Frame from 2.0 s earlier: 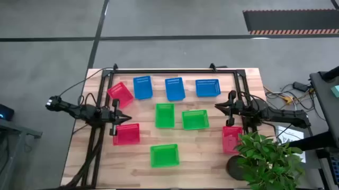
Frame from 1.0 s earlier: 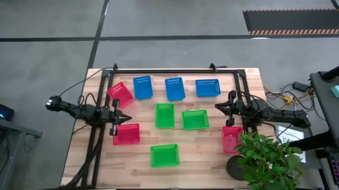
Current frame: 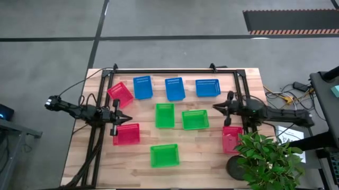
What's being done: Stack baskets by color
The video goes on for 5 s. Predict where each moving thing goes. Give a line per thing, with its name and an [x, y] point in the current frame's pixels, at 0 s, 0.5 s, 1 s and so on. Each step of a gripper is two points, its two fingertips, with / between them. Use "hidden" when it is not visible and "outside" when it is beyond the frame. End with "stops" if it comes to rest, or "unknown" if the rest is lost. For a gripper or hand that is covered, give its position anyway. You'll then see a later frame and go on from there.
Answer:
robot's left gripper: [132, 119]/[132, 119] [133, 119]/[133, 119] [129, 115]/[129, 115] [118, 107]/[118, 107] [117, 111]/[117, 111] stops
robot's right gripper: [212, 108]/[212, 107] [213, 106]/[213, 106] [213, 106]/[213, 106] [213, 106]/[213, 106] [213, 103]/[213, 103] [211, 101]/[211, 100] [198, 102]/[198, 101] [189, 97]/[189, 96] [186, 95]/[186, 94] [186, 93]/[186, 92] [186, 93]/[183, 90]

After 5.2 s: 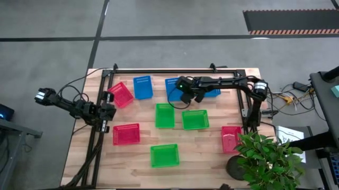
blue plastic basket: [175, 89] [176, 89] [179, 84] [186, 75] [206, 79] [208, 83] [208, 84] [208, 85] stops
robot's right gripper: [186, 92]/[182, 89] [185, 94]/[182, 92] [181, 91]/[181, 91] [184, 86]/[184, 86] [200, 92]/[200, 92] [202, 91]/[202, 91] [203, 90]/[203, 90] [203, 90]/[203, 90] [203, 92]/[203, 92] [203, 93]/[203, 90] [195, 102]/[195, 102]

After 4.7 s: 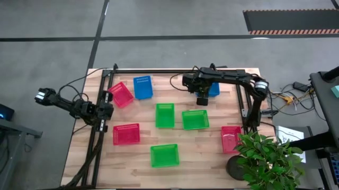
robot's left gripper: [116, 110]/[116, 110] [119, 111]/[119, 111] [146, 113]/[146, 113] [166, 116]/[166, 116] [171, 123]/[171, 123] [170, 132]/[170, 132] [173, 118]/[173, 118] [186, 121]/[186, 121] [196, 118]/[197, 125] [199, 124]/[200, 131] [200, 126]/[201, 132]
robot's right gripper: [203, 95]/[204, 92] [193, 109]/[193, 109] [200, 114]/[200, 114] [202, 113]/[202, 113] [202, 113]/[202, 113] [202, 114]/[202, 114] [204, 114]/[204, 114] [207, 112]/[207, 112] [208, 112]/[208, 112] [208, 114]/[208, 114] [208, 115]/[208, 115]

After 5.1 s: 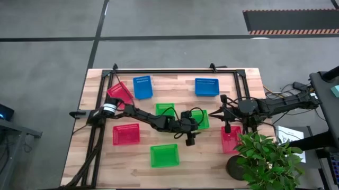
green plastic basket: [195, 120] [196, 119] [197, 120] [199, 126] [187, 137] [176, 149] [170, 152] [167, 151] [165, 155] stops
robot's left gripper: [200, 125]/[200, 132] [198, 127]/[198, 130] [199, 129]/[199, 129] [198, 135]/[198, 135] [190, 151]/[190, 151] [175, 164]/[175, 164] [168, 162]/[168, 162] [170, 163]/[170, 163] [167, 165]/[167, 165] [167, 164]/[167, 165] [167, 164]/[167, 168]

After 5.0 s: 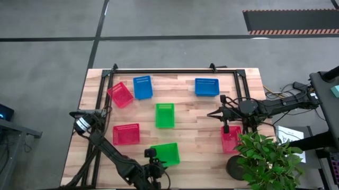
pink plastic basket: [120, 95] [120, 95] [120, 95] [120, 95] [120, 95] [120, 95] [120, 95] [120, 95] [121, 94] [121, 93] [127, 96]
robot's left gripper: [167, 164]/[167, 168] [167, 155]/[168, 159] [153, 126]/[154, 129] [130, 111]/[132, 114] [129, 102]/[131, 104] [131, 97]/[135, 102] [126, 100]/[129, 104] [127, 100]/[129, 104] [128, 102]/[128, 102] [129, 98]/[129, 98] [132, 98]/[132, 98]

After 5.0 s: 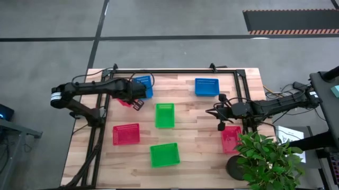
pink plastic basket: [127, 96] [133, 109] [134, 127] [129, 136] [123, 134] stops
robot's left gripper: [132, 98]/[132, 98] [135, 108]/[135, 108] [142, 128]/[142, 128] [133, 137]/[133, 137] [130, 135]/[130, 135] [128, 133]/[128, 133] [127, 132]/[127, 132] [125, 131]/[129, 132] [152, 133]/[155, 137] [165, 123]/[166, 129] [172, 96]/[172, 103]

